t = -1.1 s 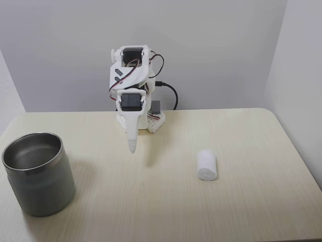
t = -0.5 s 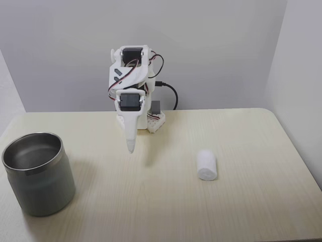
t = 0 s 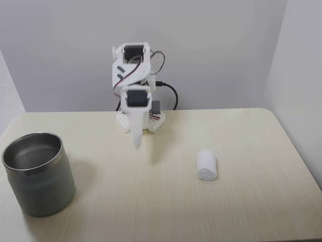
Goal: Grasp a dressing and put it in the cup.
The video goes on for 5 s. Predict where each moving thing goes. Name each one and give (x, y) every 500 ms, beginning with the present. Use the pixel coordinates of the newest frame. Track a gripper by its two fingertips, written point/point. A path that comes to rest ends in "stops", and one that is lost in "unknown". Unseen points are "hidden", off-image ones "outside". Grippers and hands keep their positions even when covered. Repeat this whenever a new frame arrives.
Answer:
white gauze dressing roll: (207, 165) (207, 165) (207, 165) (207, 165) (207, 165) (205, 165) (202, 152) (196, 119) (135, 93) (50, 86) (12, 116)
white robot gripper: (137, 147)/(138, 150) (161, 122)/(163, 123) (181, 121)/(196, 122) (185, 146)/(224, 148) (190, 164)/(225, 166) (195, 171)/(218, 170) (196, 158)/(211, 159) (189, 124)/(207, 124) (131, 98)/(138, 98) (49, 93)/(41, 93) (8, 121)/(1, 123)

